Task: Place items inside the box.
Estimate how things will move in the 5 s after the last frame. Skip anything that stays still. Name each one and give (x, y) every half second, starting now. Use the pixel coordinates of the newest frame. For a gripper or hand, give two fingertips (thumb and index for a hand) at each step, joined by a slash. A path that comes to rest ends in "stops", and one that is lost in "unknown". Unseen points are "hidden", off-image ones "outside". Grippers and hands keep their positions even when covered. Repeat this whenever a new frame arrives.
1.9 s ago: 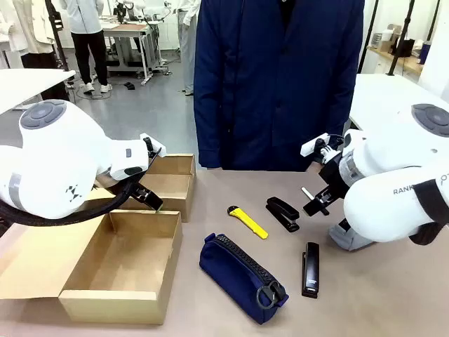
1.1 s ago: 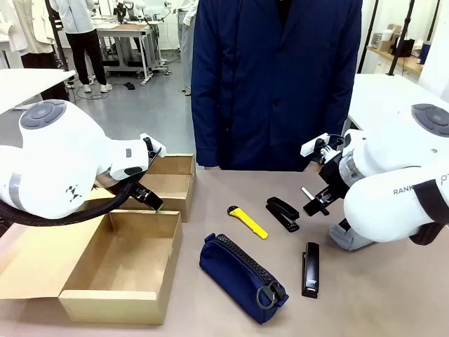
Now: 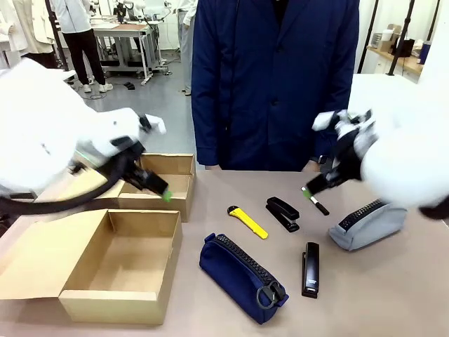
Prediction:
gray pencil case: (369, 223) (369, 223) (369, 223) (369, 223) (369, 223) (369, 223) (369, 222) (369, 211) (306, 168) (233, 144) (180, 155)
hand on the left: (221, 180)/(216, 190) (222, 180)/(217, 189) (220, 179)/(215, 188) (219, 179)/(214, 188) (217, 178)/(212, 187) (215, 178)/(210, 187) (215, 176)/(210, 185) (221, 171)/(215, 180) (236, 136)/(227, 143) (221, 117)/(211, 127) (179, 131)/(166, 140)
hand on the right: (300, 177)/(303, 187) (298, 176)/(302, 186) (296, 176)/(300, 185) (295, 175)/(298, 184) (293, 166)/(292, 175) (322, 185)/(328, 197) (354, 210)/(369, 228) (355, 194)/(367, 215) (295, 153)/(291, 166) (245, 124)/(236, 123) outside
robot's left gripper: (170, 198)/(147, 187) (42, 118)/(41, 132) outside outside outside stops
robot's right gripper: (334, 184)/(307, 193) outside outside outside outside outside outside outside outside outside (334, 222)/(297, 214)

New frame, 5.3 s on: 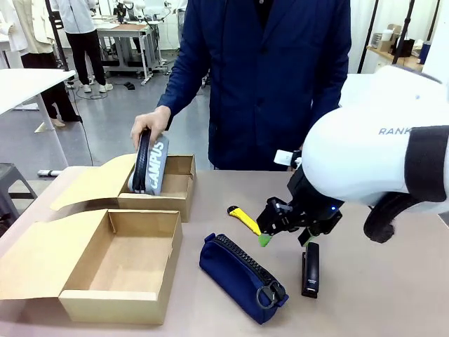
gray pencil case: (149, 165) (153, 183) stops
navy blue pencil case: (243, 279) (243, 279) (243, 279) (243, 279) (243, 279) (243, 279) (243, 279) (243, 279) (243, 279) (240, 282) (234, 285)
white pen with black cap: hidden hidden (315, 201) (315, 201) (315, 201) (315, 201) (315, 201) (315, 201) (315, 201) (312, 198) (303, 190)
hand on the left: (152, 144)/(136, 148) (158, 173)/(142, 178) (161, 173)/(137, 178) (193, 155)/(183, 156) outside outside outside outside (211, 175)/(205, 183) (219, 171)/(213, 179) (221, 167)/(214, 170)
robot's right gripper: (299, 244)/(262, 242) (300, 242)/(263, 241) (282, 249)/(236, 248) (268, 236)/(224, 232) (268, 231)/(228, 241) (261, 227)/(230, 245) (257, 255)/(228, 274) (243, 272)/(230, 280) (238, 272)/(234, 274) (238, 273)/(236, 275) (227, 279)/(224, 280)

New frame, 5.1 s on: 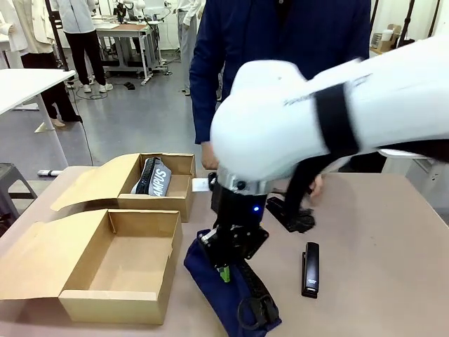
navy blue pencil case: (232, 286) (220, 277) (208, 269) (162, 254) (129, 244) (130, 249) (137, 260) (144, 262) (149, 261) stops
white pen with black cap: (302, 188) (251, 170) (201, 152) hidden hidden (180, 186) hidden hidden hidden hidden (180, 186)
hand on the left: (221, 166)/(215, 168) (208, 157)/(201, 161) (195, 148)/(187, 154) outside outside outside outside outside outside outside (215, 177)/(210, 186)
hand on the right: (307, 187)/(312, 197) outside outside outside (298, 176)/(302, 185) (294, 176)/(299, 186) (291, 178)/(295, 187) outside (288, 178)/(292, 187) (289, 177)/(294, 186) outside
robot's right gripper: (230, 280)/(227, 280) (229, 265)/(226, 263) (224, 263)/(220, 261) (163, 224)/(160, 222) (132, 235)/(129, 234) (140, 235)/(137, 234) (145, 253)/(142, 252) (158, 254)/(137, 248) (163, 254)/(133, 245) (174, 241)/(134, 230) (260, 222)/(222, 199)

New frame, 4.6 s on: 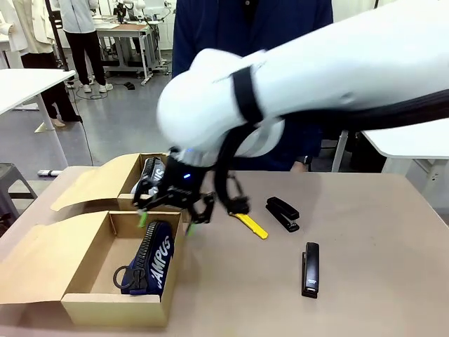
black stapler: (283, 213) (283, 213) (283, 213) (282, 212) (258, 186) (172, 162) (172, 185) stops
hand on the left: outside (215, 177)/(210, 186) (254, 183)/(248, 193) (283, 197)/(275, 207) (267, 187)/(258, 196) (178, 161)/(160, 161) (179, 180)/(168, 190) (194, 147)/(187, 150) (203, 173)/(196, 181) (205, 167)/(200, 174) (207, 161)/(203, 168)
hand on the right: (290, 176)/(294, 186) outside outside (300, 175)/(303, 185) (300, 176)/(304, 185) (298, 177)/(301, 187) (295, 176)/(298, 186) (291, 177)/(295, 187) stops
robot's right gripper: (184, 236)/(143, 226) (278, 224)/(242, 198) (289, 216)/(255, 186) (448, 199)/outside outside outside outside (442, 222)/(439, 179) (342, 249)/(302, 227) (347, 270)/(304, 256) (340, 273)/(299, 265)

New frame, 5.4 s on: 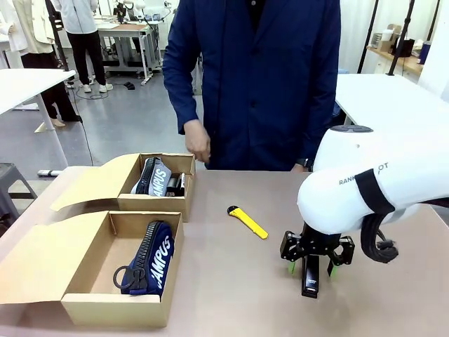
black stapler: (311, 270) (313, 269) (353, 255) (436, 229) (345, 241) (240, 257) (228, 258) (168, 234) (119, 238) (114, 236) (111, 277)
yellow utility knife: (248, 222) (248, 222) (248, 218) (243, 199) (209, 179) (181, 173) (185, 182) stops
hand on the left: (209, 156)/(206, 162) (239, 197)/(233, 203) (256, 219)/(250, 226) (250, 197)/(249, 207) (215, 172)/(213, 183) (186, 165)/(184, 175) (188, 162)/(183, 171) outside (203, 173)/(197, 181) outside outside
hand on the right: (290, 178)/(293, 187) (297, 177)/(300, 187) (301, 177)/(304, 187) (301, 177)/(304, 187) outside outside outside (288, 178)/(291, 187) stops
robot's right gripper: (321, 277)/(297, 274) (315, 274)/(304, 272) (328, 266)/(315, 261) (441, 234)/(432, 221) (371, 222)/(362, 211) (234, 259)/(221, 253) (239, 256)/(226, 249) (161, 224)/(146, 216) (124, 247)/(109, 244) (130, 236)/(102, 230) (133, 237)/(94, 228)

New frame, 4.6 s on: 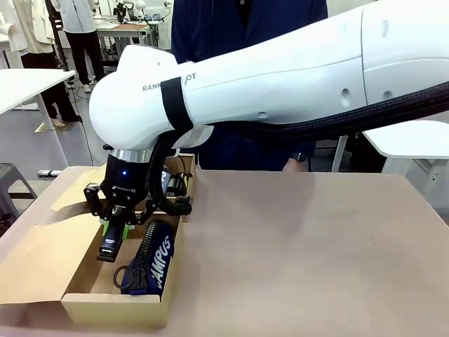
black stapler: (114, 234) (111, 277) stops
cardboard box with lid: (135, 187) (135, 187) (135, 187) (135, 187) (135, 187) (135, 187) (138, 173) (153, 177) (156, 184) stops
hand on the left: outside outside outside outside (165, 146)/(169, 157) (137, 138)/(142, 148) (128, 118)/(128, 132) (163, 119)/(155, 125) (189, 147)/(181, 147) (196, 157)/(189, 162) (193, 147)/(194, 154)
hand on the right: (282, 174)/(286, 184) (285, 177)/(289, 187) (288, 174)/(291, 185) (288, 164)/(290, 177) (185, 156)/(191, 169) (112, 169)/(108, 194) (102, 154)/(95, 183) (146, 150)/(140, 170) (172, 176)/(174, 189) (180, 191)/(187, 202) (196, 187)/(200, 200)
robot's right gripper: (129, 237)/(102, 231) (131, 237)/(95, 229) (136, 232)/(92, 222) (193, 208)/(152, 189) (336, 227)/(320, 195) outside outside stops

